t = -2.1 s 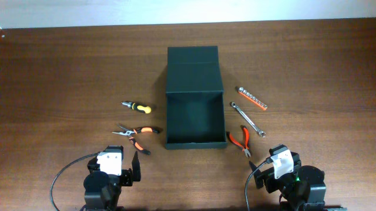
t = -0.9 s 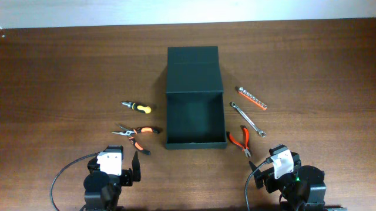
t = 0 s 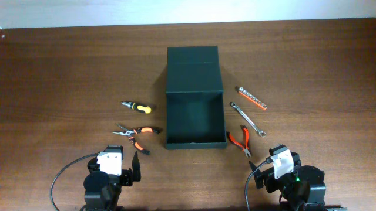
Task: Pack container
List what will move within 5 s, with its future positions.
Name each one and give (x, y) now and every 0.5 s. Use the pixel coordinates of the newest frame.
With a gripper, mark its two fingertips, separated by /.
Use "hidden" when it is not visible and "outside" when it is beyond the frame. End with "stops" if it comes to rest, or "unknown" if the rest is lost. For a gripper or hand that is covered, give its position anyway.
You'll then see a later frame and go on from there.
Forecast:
orange socket rail: (252, 98) (252, 98) (252, 98) (252, 98) (252, 98) (252, 98) (252, 98) (253, 97) (254, 96) (256, 93) (235, 82)
robot's right gripper: (251, 163)/(277, 150) (256, 161)/(283, 151) (258, 143)/(287, 131) (256, 94)/(283, 84) (246, 99)/(269, 93) (247, 102)/(268, 92) (247, 105)/(267, 93) (251, 105)/(264, 98) (257, 101)/(259, 100) (259, 98)/(260, 97) (242, 79)/(242, 78)

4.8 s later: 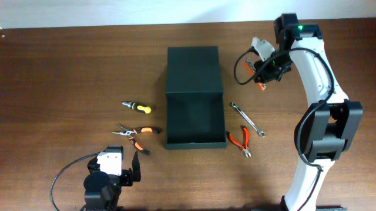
orange socket rail: (255, 74) (206, 93) (192, 109) (193, 116) stops
robot's right gripper: (256, 79)/(257, 79) (208, 97)/(209, 96) (197, 113)/(198, 112) (196, 121)/(198, 118) (196, 126)/(201, 118) (194, 114)/(205, 97) (240, 98)/(265, 82) (254, 101)/(279, 93) (244, 111)/(266, 104) (238, 117)/(258, 109) (237, 118)/(253, 111)

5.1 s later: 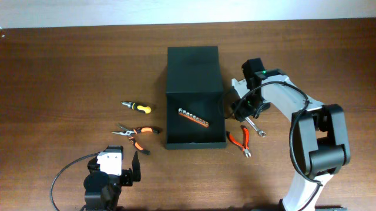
silver wrench: (248, 120) (248, 120) (248, 120) (248, 116) (245, 106) (216, 111) (193, 112) (192, 117) (192, 121) stops
robot's right gripper: (236, 118)/(251, 110) (235, 117)/(247, 109) (238, 116)/(243, 113) (243, 115)/(244, 114) (243, 93)/(243, 93) (198, 108)/(199, 108) (183, 109)/(184, 108) (184, 116)/(185, 114) (181, 125)/(186, 117) (189, 114)/(208, 94) (228, 114)/(255, 100)

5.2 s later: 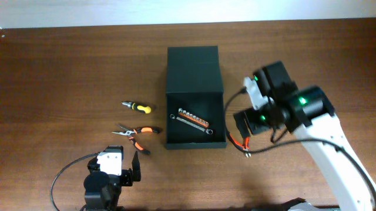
red-handled cutting pliers: (241, 141) (241, 141) (241, 141) (241, 141) (241, 141) (241, 141) (241, 141) (242, 141) (245, 142) (246, 111) (226, 117)
robot's right gripper: (239, 127)/(268, 116) (236, 132)/(264, 127) (236, 140)/(262, 139) (240, 136)/(263, 137) (243, 134)/(262, 136) (243, 135)/(259, 136) (246, 134)/(256, 135) (248, 135)/(252, 135) (251, 136)/(252, 136) (253, 102)/(253, 102) (214, 94)/(214, 94)

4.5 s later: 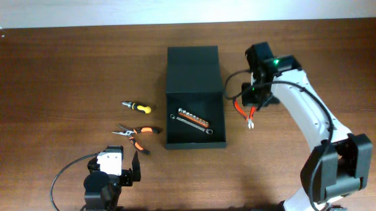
red-handled cutting pliers: (246, 111) (226, 117) (206, 122) (203, 125) stops
robot's left gripper: (106, 154)/(136, 154) (106, 154)/(136, 154) (106, 154)/(136, 154) (106, 154)/(136, 154) (106, 154)/(136, 154) (106, 154)/(136, 154) (106, 154)/(136, 154) (106, 154)/(136, 154) (106, 154)/(136, 154) (106, 160)/(135, 161) (113, 123)/(142, 126)
robot's right gripper: (253, 102)/(253, 102) (214, 94)/(214, 94) (200, 110)/(200, 109) (198, 119)/(204, 113) (191, 121)/(209, 103) (203, 109)/(227, 84) (241, 153)/(268, 130) (251, 166)/(280, 144) stops

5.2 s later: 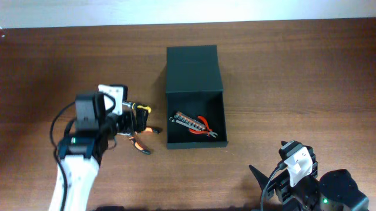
yellow and black screwdriver: (137, 107) (137, 107) (137, 107) (137, 107) (136, 108) (136, 108) (149, 110) (171, 112) (192, 114) (197, 117) (197, 121)
robot's left gripper: (119, 112)/(147, 112) (123, 100)/(145, 85) (136, 118)/(149, 95) (139, 126)/(151, 103) (141, 120)/(149, 104) (142, 117)/(145, 110) (142, 116)/(145, 110) (149, 99)/(154, 93) (198, 112)/(205, 108) (201, 126)/(206, 120) (202, 129)/(207, 121)

